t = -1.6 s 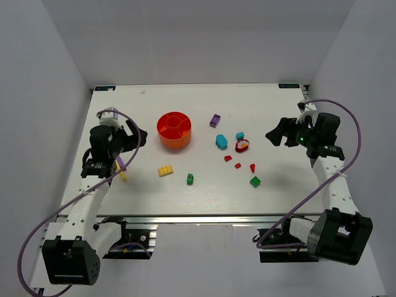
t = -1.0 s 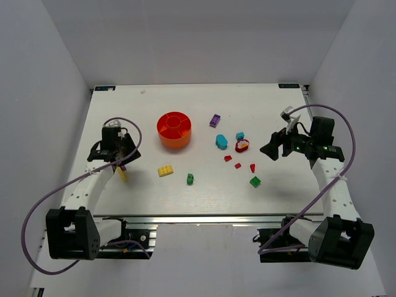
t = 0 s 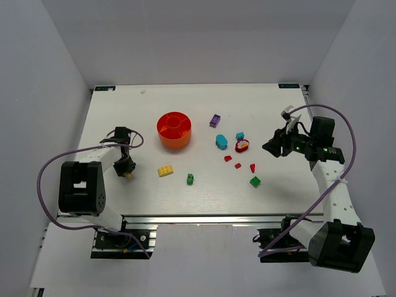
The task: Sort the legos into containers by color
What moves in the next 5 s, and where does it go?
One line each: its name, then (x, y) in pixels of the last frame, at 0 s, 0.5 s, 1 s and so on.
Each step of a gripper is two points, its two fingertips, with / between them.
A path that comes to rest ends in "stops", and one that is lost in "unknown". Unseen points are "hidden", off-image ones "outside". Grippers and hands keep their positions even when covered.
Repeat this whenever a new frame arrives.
long purple lego brick: hidden hidden (178, 144) (181, 145) (182, 145) (183, 146) (187, 138) (188, 129) (186, 123) (185, 120) (186, 125)
long yellow lego plate: (126, 170) (153, 159) (174, 153) (175, 153) (174, 151) (175, 152) (169, 146) (158, 140) (147, 137) stops
robot's left gripper: (123, 175)/(127, 173) (143, 156)/(145, 155) (176, 159)/(177, 160) (176, 159)/(178, 159) (175, 157)/(178, 157) (176, 158)/(178, 159) (173, 152)/(175, 153) (152, 144)/(155, 144) (144, 144)/(147, 144) stops
robot's right gripper: (263, 145)/(269, 141) (251, 152)/(260, 141) (213, 143)/(218, 137) (178, 140)/(189, 138) (179, 138)/(186, 138) (178, 141)/(184, 141) (180, 135)/(185, 134) (192, 120)/(197, 118) (183, 119)/(188, 116) (182, 116)/(187, 112) (182, 121)/(188, 116)

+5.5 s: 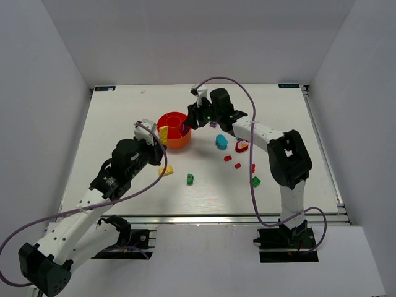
long yellow lego plate: (163, 137) (178, 144) (192, 150) (194, 152) (194, 150) (191, 135) (188, 109) (185, 104) (183, 108) (183, 113) (182, 117)
robot's left gripper: (163, 145)/(166, 146) (177, 150)/(179, 152) (189, 155)/(190, 157) (191, 158)/(192, 160) (190, 155)/(192, 158) (161, 133)/(179, 143) (147, 148)/(164, 151) (146, 149)/(165, 152) (147, 149)/(167, 153) (150, 151)/(169, 156) (163, 160)/(174, 164)
robot's right gripper: (185, 122)/(190, 117) (195, 115)/(199, 108) (204, 143)/(201, 127) (200, 151)/(194, 136) (192, 144)/(192, 144) (193, 126)/(193, 124) (191, 100)/(192, 99) (185, 100)/(187, 99) (183, 104)/(185, 103) (181, 111)/(187, 106) (188, 115)/(193, 109)

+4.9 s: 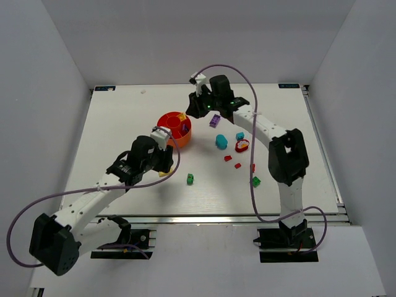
wide yellow lego brick: (165, 171) (165, 171) (165, 171) (165, 171) hidden (188, 111) (184, 107) hidden hidden hidden hidden
robot's left gripper: (161, 157)/(173, 162) (166, 158)/(178, 167) (165, 163)/(174, 174) (168, 166)/(172, 171) (174, 138)/(180, 143) (189, 113)/(195, 118) (181, 100)/(187, 103) (178, 98)/(185, 101) (179, 100)/(185, 103) (179, 104)/(185, 107) (178, 105)/(186, 109)
robot's right gripper: (187, 112)/(190, 109) (212, 152)/(208, 135) (224, 154)/(220, 136) (229, 152)/(224, 135) (225, 146)/(225, 138) (224, 139)/(226, 132) stops

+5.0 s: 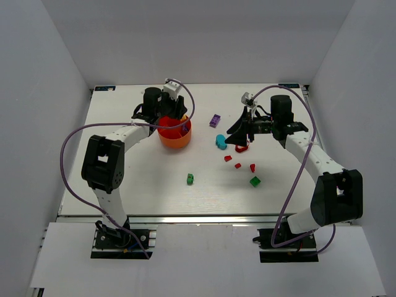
short purple lego brick: (215, 121) (215, 121) (215, 121) (215, 121) (215, 121) (215, 121) (215, 121) (212, 120) (204, 114) (199, 126) (199, 137)
robot's left gripper: (178, 105)/(186, 109) (181, 94)/(183, 95) (165, 119)/(179, 124) (153, 138)/(162, 141) (144, 136)/(154, 138) (145, 137)/(155, 138) (145, 137)/(155, 138) (144, 136)/(154, 138) (145, 136)/(155, 138) (162, 136)/(174, 139) (178, 136)/(186, 135)
robot's right gripper: (224, 140)/(227, 132) (224, 142)/(227, 132) (229, 138)/(239, 128) (220, 117)/(233, 111) (209, 111)/(225, 115) (211, 115)/(225, 119) (212, 117)/(223, 120) (212, 118)/(218, 120) (202, 110)/(207, 108) (196, 126)/(195, 121) (198, 143)/(196, 135)

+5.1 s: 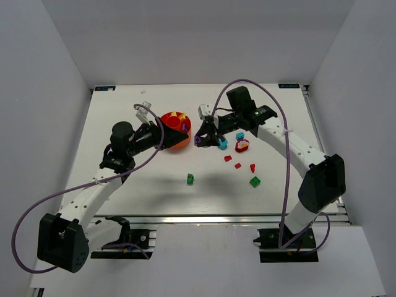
short purple lego brick: (199, 140) (194, 143) (192, 145) (191, 145) (191, 138) (184, 124) (186, 125) (186, 125) hidden (184, 130) (184, 130)
robot's left gripper: (181, 136)/(187, 135) (184, 142)/(189, 140) (186, 144)/(191, 142) (188, 145)/(190, 144) (188, 140)/(190, 140) (176, 121)/(180, 121) (179, 122)/(184, 123) (181, 119)/(186, 121) (183, 123)/(188, 124) (180, 121)/(189, 124) (190, 115)/(190, 115)
robot's right gripper: (196, 145)/(195, 137) (191, 147)/(189, 139) (187, 149)/(186, 141) (186, 149)/(185, 141) (187, 151)/(186, 131) (208, 145)/(212, 132) (231, 134)/(231, 134) (235, 133)/(235, 133) (236, 135)/(236, 135) (236, 135)/(236, 135) (231, 145)/(241, 130)

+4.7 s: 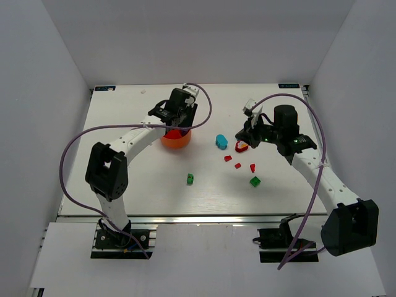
square green lego brick: (255, 181) (255, 181) (255, 181) (255, 181) hidden (255, 181) (240, 166) (225, 163) (222, 162) (221, 161) hidden
robot's left gripper: (181, 119)/(190, 122) (184, 123)/(191, 126) (169, 150)/(182, 157) (163, 147)/(179, 155) (162, 148)/(178, 155) (163, 149)/(179, 156) (196, 159)/(205, 161) (215, 157)/(222, 157) (220, 160)/(226, 159) (224, 159)/(227, 159) (203, 138)/(208, 138)
robot's right gripper: (236, 135)/(236, 135) (234, 140)/(237, 137) (240, 147)/(249, 137) (252, 183)/(261, 169) (250, 186)/(260, 174) (254, 183)/(258, 179) (240, 171)/(241, 164) (224, 167)/(224, 159) (222, 164)/(223, 156) (221, 164)/(221, 156) (224, 163)/(230, 147)

